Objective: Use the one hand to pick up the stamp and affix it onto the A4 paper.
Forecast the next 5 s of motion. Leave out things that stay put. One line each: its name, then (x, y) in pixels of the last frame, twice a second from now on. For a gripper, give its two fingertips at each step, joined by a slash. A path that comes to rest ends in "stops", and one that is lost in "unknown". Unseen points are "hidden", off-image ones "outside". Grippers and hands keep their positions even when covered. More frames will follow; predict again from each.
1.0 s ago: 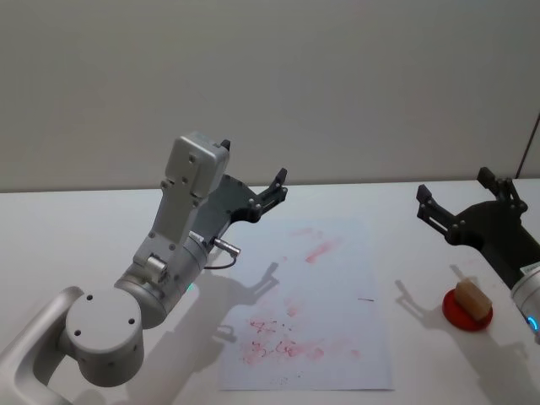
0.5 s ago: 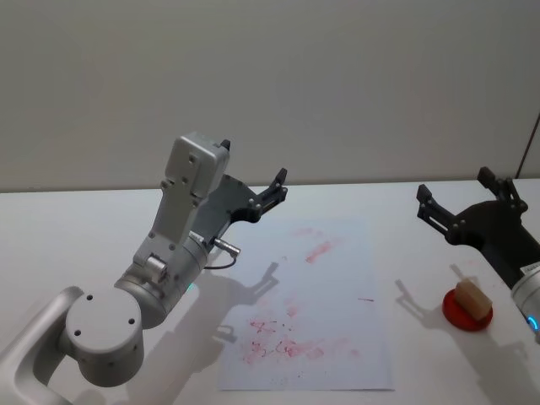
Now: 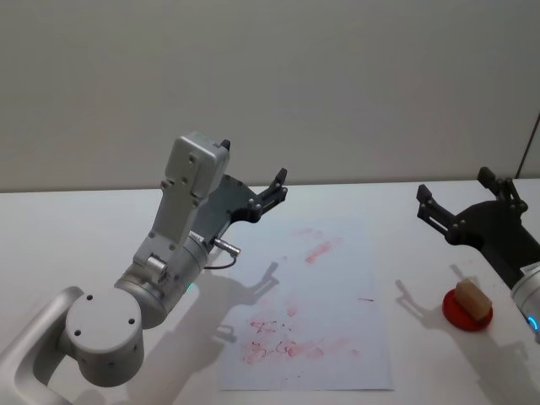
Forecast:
wooden stamp: (472, 300) (472, 300) (472, 300) (472, 300) (472, 300) (472, 300) (472, 300) (467, 295) (438, 271) (408, 246) (357, 252)
robot's right gripper: (421, 193)/(478, 176) (421, 193)/(478, 176) (441, 207)/(499, 190) (476, 260)/(534, 243) (475, 296)/(529, 275) (462, 310)/(513, 287) (459, 309)/(496, 292) (469, 305)/(483, 298) (462, 293)/(473, 288) (406, 255)/(417, 249) (353, 260)/(364, 254)

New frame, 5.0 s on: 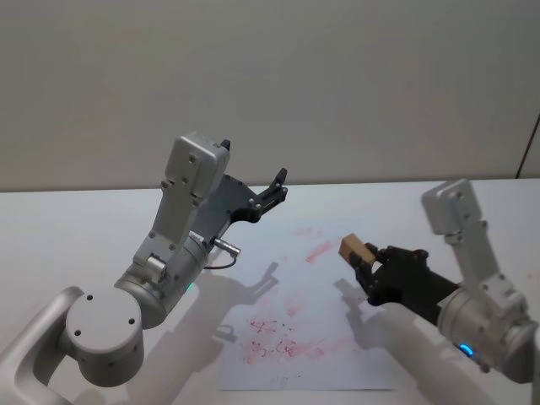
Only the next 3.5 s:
wooden stamp: (357, 252) (329, 282) (332, 289) (341, 273) (385, 213) (458, 221) (467, 247) (476, 272)
robot's right gripper: (353, 260)/(364, 254) (327, 289)/(337, 282) (326, 304)/(336, 298) (332, 280)/(342, 274) (381, 212)/(393, 207) (464, 233)/(476, 229) (476, 259)/(488, 255) (481, 284)/(493, 279)

